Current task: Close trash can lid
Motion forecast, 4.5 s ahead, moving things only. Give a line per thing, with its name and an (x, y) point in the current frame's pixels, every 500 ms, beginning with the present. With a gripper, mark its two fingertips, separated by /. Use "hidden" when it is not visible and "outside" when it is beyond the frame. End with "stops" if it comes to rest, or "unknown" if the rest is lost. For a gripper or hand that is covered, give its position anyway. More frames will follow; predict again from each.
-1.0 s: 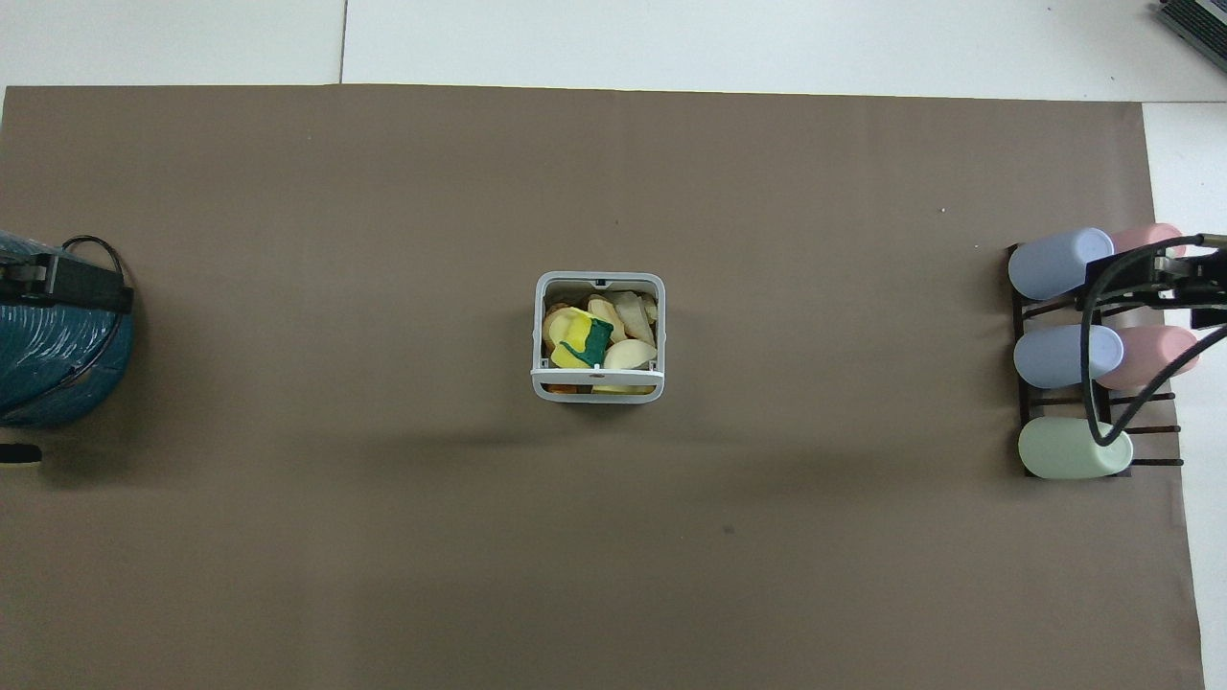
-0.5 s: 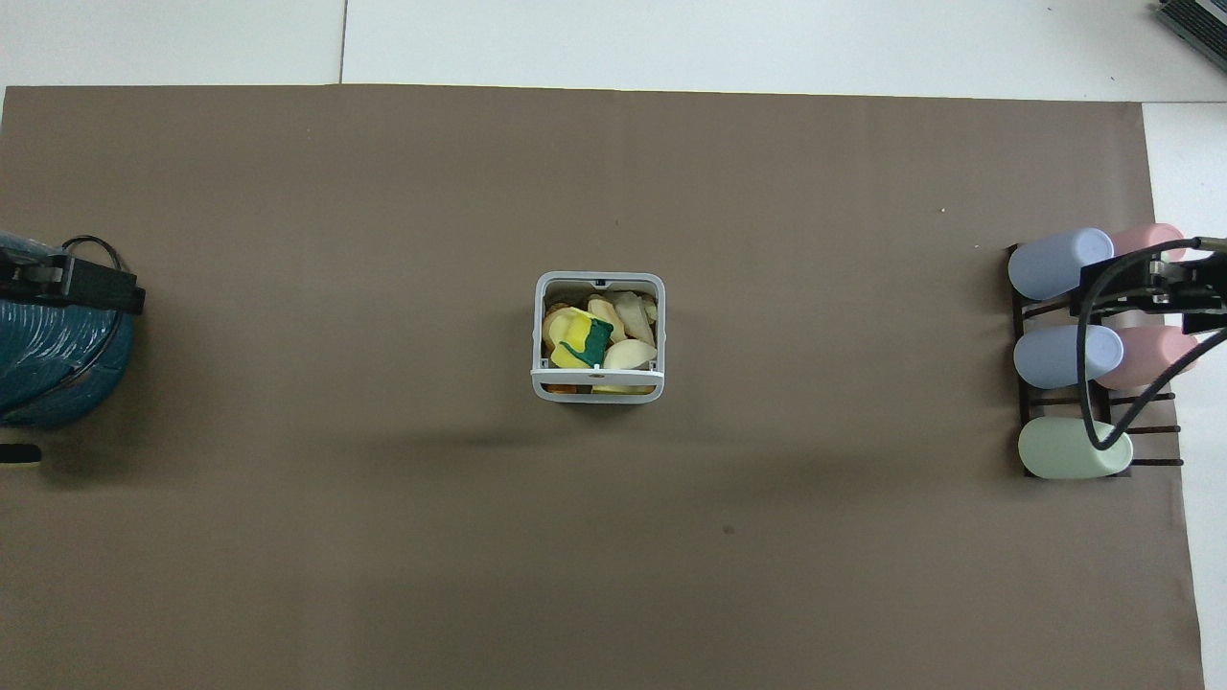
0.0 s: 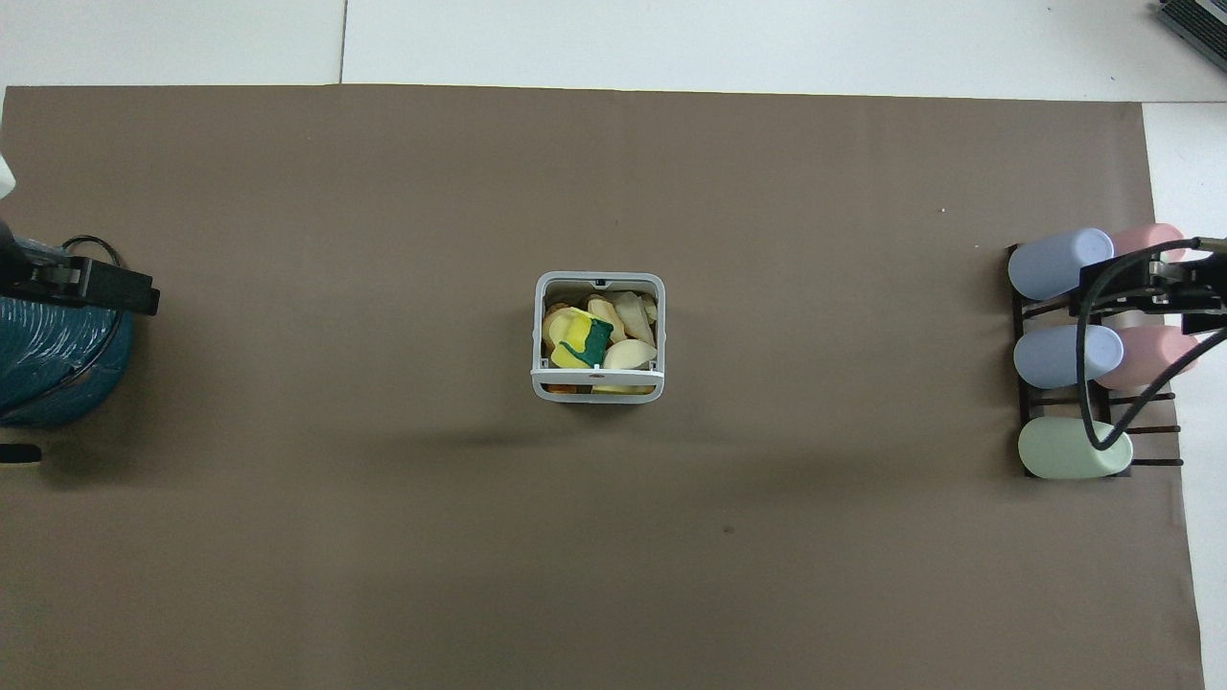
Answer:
white trash can lid: (598, 378) (598, 378) (598, 378) (598, 377) (598, 349) (598, 337) stops
left gripper: (159, 297)/(157, 307) (268, 287)/(264, 298) (546, 399)/(544, 411) (612, 429)/(610, 440) (627, 358)/(627, 370) (639, 325)/(639, 337) (640, 327)/(640, 338) (599, 334)/(599, 346) (457, 321)/(457, 332) (232, 290)/(231, 302)
right gripper: (1081, 280)/(1081, 291) (1079, 282)/(1079, 293) (1079, 284)/(1079, 295) (1079, 286)/(1079, 298) (1077, 300)/(1077, 311) (1079, 310)/(1079, 322) stops

